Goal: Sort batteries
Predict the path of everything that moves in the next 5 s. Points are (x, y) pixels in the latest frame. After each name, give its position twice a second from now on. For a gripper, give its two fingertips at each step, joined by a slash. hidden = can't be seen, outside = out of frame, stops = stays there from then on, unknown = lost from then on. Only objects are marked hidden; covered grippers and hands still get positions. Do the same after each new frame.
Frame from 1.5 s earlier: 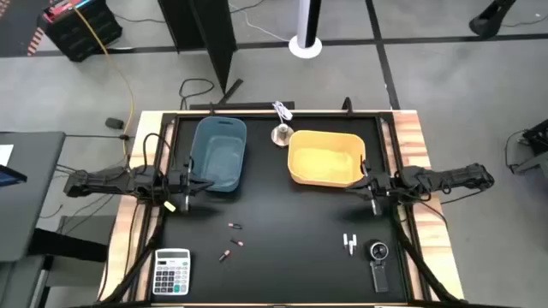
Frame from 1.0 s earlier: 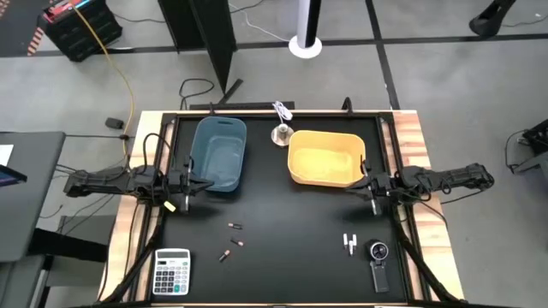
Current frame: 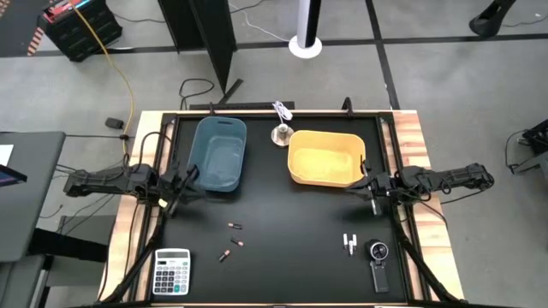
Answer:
left gripper: (205, 196)/(206, 193) (218, 218)/(222, 209) (230, 240)/(237, 225) (232, 238)/(238, 221) (233, 233)/(238, 220) (234, 231)/(237, 222) (234, 229)/(237, 223) (235, 228)/(236, 223) (233, 227)/(235, 222) (228, 211)/(229, 206) (220, 185)/(220, 180)
right gripper: (344, 188)/(344, 190) (348, 184)/(348, 185) (352, 179)/(352, 181) (354, 178)/(354, 179) (354, 177)/(354, 179) (354, 177)/(354, 179) (354, 177)/(354, 179) (354, 177)/(354, 179) (354, 177)/(354, 179) (355, 176)/(355, 178) (359, 174)/(359, 176)

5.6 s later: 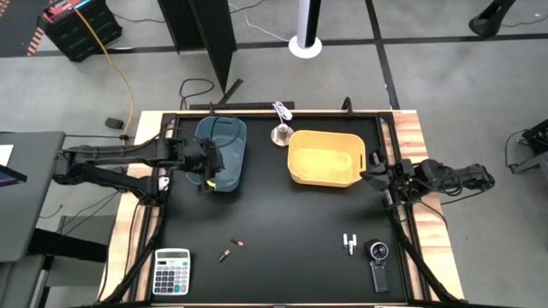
black and copper battery: (237, 242) (237, 242) (237, 242) hidden hidden hidden hidden hidden hidden (215, 144) (215, 144)
left gripper: (217, 173)/(218, 158) (220, 200)/(224, 185) (228, 236)/(235, 221) (232, 246)/(240, 233) (234, 247)/(240, 237) (234, 241)/(237, 236) (227, 210)/(229, 205) (220, 179)/(221, 172) (218, 185)/(220, 173) (213, 225)/(221, 212) (213, 250)/(226, 239)
right gripper: (360, 173)/(360, 175) (353, 175)/(353, 177) stops

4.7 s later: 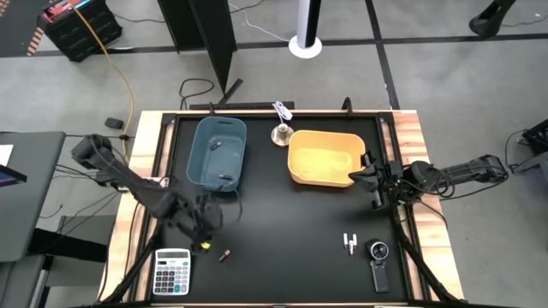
black and copper battery: (224, 255) hidden hidden hidden hidden hidden hidden hidden hidden hidden (238, 143)
left gripper: (209, 240)/(220, 228) (216, 254)/(229, 245) (217, 256)/(230, 249) (219, 258)/(231, 253) (221, 255)/(228, 255) (219, 250)/(224, 250) (214, 224)/(218, 221) (219, 169)/(220, 163) (222, 164)/(221, 150) (218, 172)/(218, 158) (214, 180)/(215, 166)
right gripper: (348, 175)/(348, 176) (348, 175)/(348, 176) (348, 175)/(348, 176) (348, 175)/(348, 176) (348, 175)/(348, 176) (348, 175)/(348, 176) (348, 175)/(348, 176) (344, 176)/(344, 179) (332, 172)/(333, 178) (331, 204)/(338, 213) (330, 237)/(343, 248)

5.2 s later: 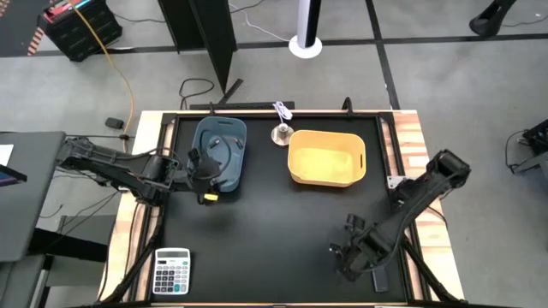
right gripper: (340, 240)/(354, 249) (342, 239)/(355, 246) (339, 236)/(351, 246) (340, 235)/(352, 244) (340, 237)/(354, 245) (341, 239)/(355, 246) (341, 239)/(356, 246) (343, 239)/(351, 244) (343, 240)/(348, 243) (341, 236)/(346, 240) (339, 196)/(342, 200)

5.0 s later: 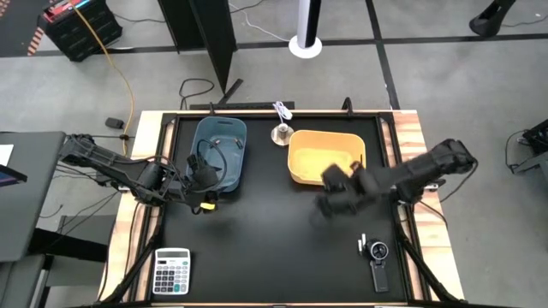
right gripper: (339, 196)/(342, 200) (345, 172)/(346, 179) (352, 182)/(353, 192) (353, 216)/(361, 223) (355, 243)/(369, 247) (360, 239)/(373, 244) (359, 240)/(373, 245) (358, 242)/(371, 246) stops

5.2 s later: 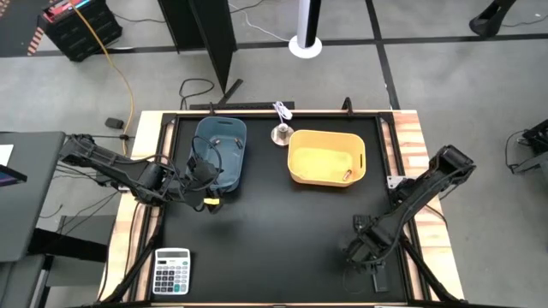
right gripper: (355, 243)/(366, 246) (356, 243)/(367, 246) (356, 243)/(367, 246) (356, 243)/(367, 246) (356, 244)/(366, 246) (357, 244)/(365, 246) (357, 245)/(364, 246) (357, 244)/(363, 246) (355, 241)/(361, 243) (353, 238)/(359, 240) (351, 235)/(357, 238)

